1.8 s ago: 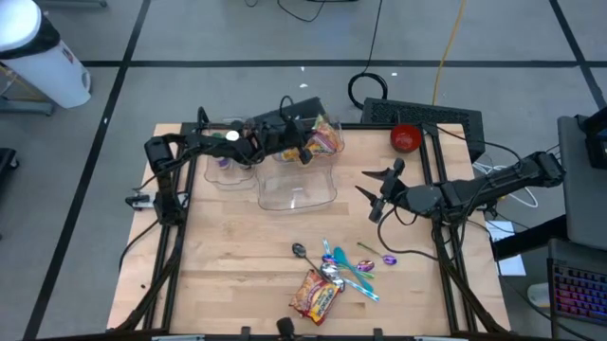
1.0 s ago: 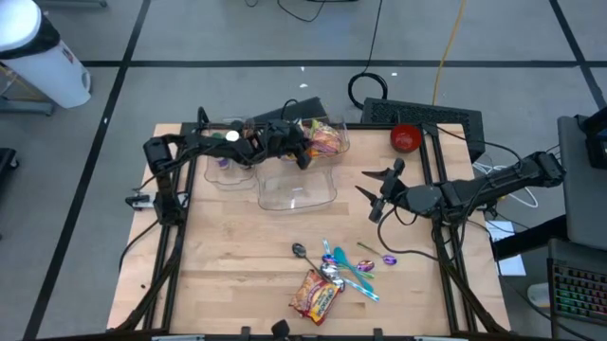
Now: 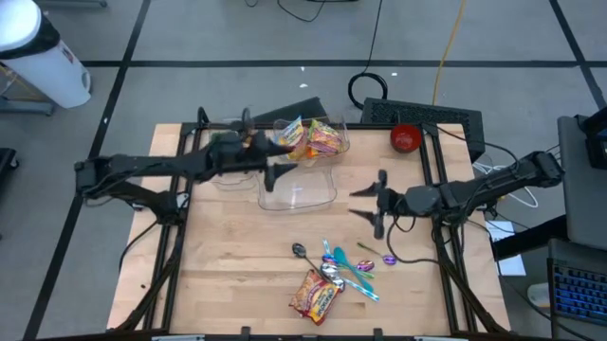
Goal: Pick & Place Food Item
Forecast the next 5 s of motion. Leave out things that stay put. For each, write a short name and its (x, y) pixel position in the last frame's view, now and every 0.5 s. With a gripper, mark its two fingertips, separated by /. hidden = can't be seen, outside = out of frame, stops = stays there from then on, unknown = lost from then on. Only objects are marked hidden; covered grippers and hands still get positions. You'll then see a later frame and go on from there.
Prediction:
robot's left gripper: (294, 150)/(298, 164) (278, 158)/(281, 173) (278, 160)/(280, 173) (278, 160)/(280, 173) (278, 160)/(280, 173) (278, 160)/(281, 174) (285, 197)/(282, 211) (286, 271)/(274, 287) (301, 286)/(291, 299) (303, 293)/(290, 305) (305, 291)/(293, 302)
robot's right gripper: (349, 208)/(350, 194) (329, 253)/(326, 238) (324, 289)/(317, 274) (323, 286)/(317, 275) (322, 293)/(317, 284) (318, 287)/(318, 287) (316, 269)/(316, 269) (338, 239)/(338, 239) (342, 231)/(342, 231) (340, 224)/(340, 224) (340, 224)/(340, 224)

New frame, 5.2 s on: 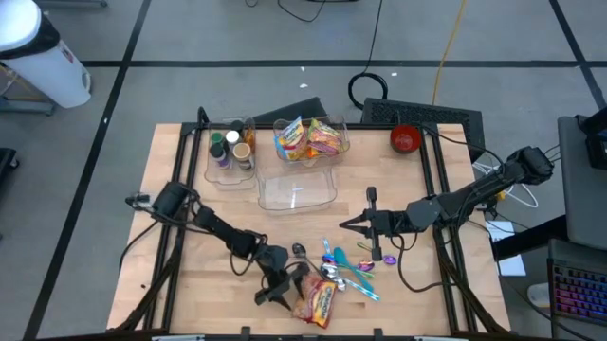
orange ramen packet: (315, 300) (315, 301) (314, 301) (314, 301) (315, 301) (315, 301) (311, 274) (307, 246) (303, 219) (305, 156) (305, 142)
robot's left gripper: (304, 302)/(291, 311) (301, 303)/(300, 303) (303, 285)/(303, 286) (310, 289)/(302, 301) (313, 287)/(305, 300) (311, 296)/(303, 306) (309, 296)/(306, 301) (306, 293)/(306, 293) (300, 216)/(300, 216) (306, 142)/(306, 142) (304, 133)/(304, 134)
robot's right gripper: (340, 224)/(340, 224) (340, 226)/(340, 226) (340, 226)/(340, 226) (340, 226)/(340, 226) (340, 225)/(340, 225) (340, 225)/(340, 225) (340, 225)/(340, 225) (340, 225)/(340, 225) (337, 213)/(337, 213) (334, 190)/(334, 190) (335, 176)/(335, 176)

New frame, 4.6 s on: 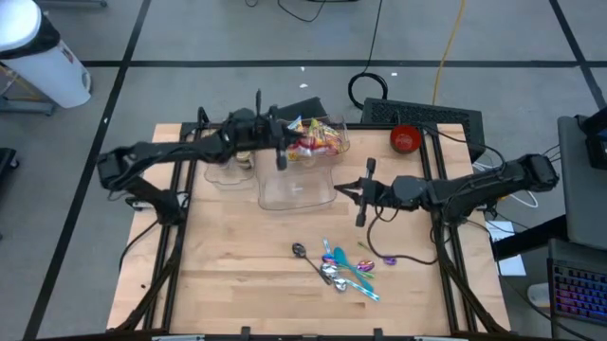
robot's left gripper: (306, 136)/(307, 136) (302, 134)/(302, 135) (302, 142)/(302, 143) (297, 134)/(302, 141) (292, 125)/(296, 138) (282, 149)/(286, 163) (264, 162)/(267, 177) (256, 159)/(259, 172) stops
robot's right gripper: (335, 186)/(335, 186) (335, 177)/(335, 177) (335, 180)/(335, 180) (335, 181)/(335, 181) (351, 194)/(351, 194) (361, 225)/(361, 225) (364, 240)/(363, 234) (368, 249)/(370, 237) (377, 261)/(378, 252) (385, 251)/(386, 249) (383, 245)/(383, 245)

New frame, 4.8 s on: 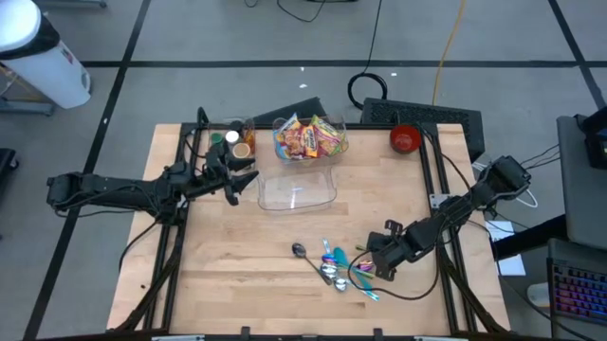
small purple spoon: (377, 254) (364, 243) (352, 232) (344, 211) (341, 188) (336, 184) (327, 178) (319, 172) (297, 189) stops
robot's left gripper: (256, 160)/(259, 172) (256, 159)/(259, 171) (256, 160)/(259, 171) (265, 168)/(266, 181) (307, 170)/(310, 185) (324, 167)/(328, 182) (326, 173)/(326, 174) (312, 165)/(312, 165) (291, 177)/(291, 177) (290, 183)/(290, 184) (289, 180)/(292, 184)
robot's right gripper: (388, 246)/(388, 246) (373, 235)/(373, 234) (349, 226)/(349, 226) (337, 205)/(337, 205) (332, 184)/(332, 184) (333, 180)/(333, 180) (333, 180)/(333, 180) (351, 179)/(358, 172) (362, 186)/(370, 177) stops

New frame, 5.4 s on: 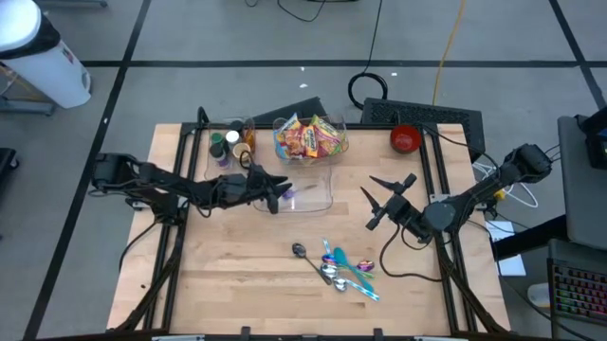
iridescent oval spoon: (352, 265) (352, 265) (352, 265) (352, 265) (352, 265) (352, 265) (351, 263) (348, 258) (346, 250) (353, 248) (365, 240)
teal plastic spoon: (352, 268) (352, 268) (352, 268) (352, 268) (352, 268) (352, 268) (353, 266) (354, 262) (352, 259) (356, 259) (362, 255)
iridescent round spoon: (345, 266) (345, 266) (345, 266) (345, 266) (345, 266) (345, 266) (346, 263) (347, 256) (346, 249) (353, 245) (361, 238)
silver spoon with blue handle: (350, 282) (350, 282) (350, 282) (350, 282) (350, 282) (350, 282) (348, 281) (346, 277) (344, 269) (348, 266) (350, 260)
silver spoon with blue handle: (333, 265) (333, 265) (333, 265) (333, 265) (333, 265) (333, 265) (335, 264) (336, 260) (336, 250) (341, 251) (344, 240)
robot's right gripper: (362, 186)/(370, 177) (356, 214)/(361, 201) (374, 262)/(377, 253) (375, 265)/(377, 259) (367, 266)/(369, 261) (367, 267)/(370, 262) (368, 265)/(368, 265) (361, 253)/(361, 253) (358, 246)/(358, 246) (367, 245)/(367, 245) (382, 233)/(382, 233)

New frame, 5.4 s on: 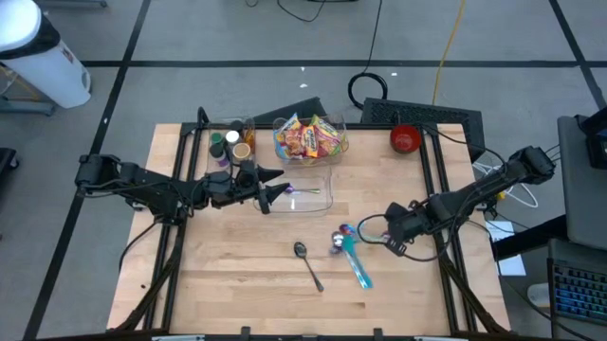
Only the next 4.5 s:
iridescent oval spoon: (376, 237) (382, 225) (377, 214) (361, 200) (341, 187) (333, 186) (319, 185) (307, 187) (299, 194) (301, 202)
robot's left gripper: (285, 172)/(290, 184) (285, 172)/(290, 184) (285, 172)/(290, 184) (285, 170)/(290, 183) (306, 172)/(310, 190) (313, 173)/(317, 190) (312, 179)/(312, 180) (293, 172)/(293, 172) (292, 182)/(293, 183) (292, 182)/(293, 183)
robot's right gripper: (396, 231)/(396, 231) (410, 224)/(410, 224) (393, 214)/(393, 214) (354, 194)/(354, 194) (338, 183)/(338, 183) (337, 184)/(337, 184) (337, 185)/(337, 184) (344, 186)/(348, 177) stops

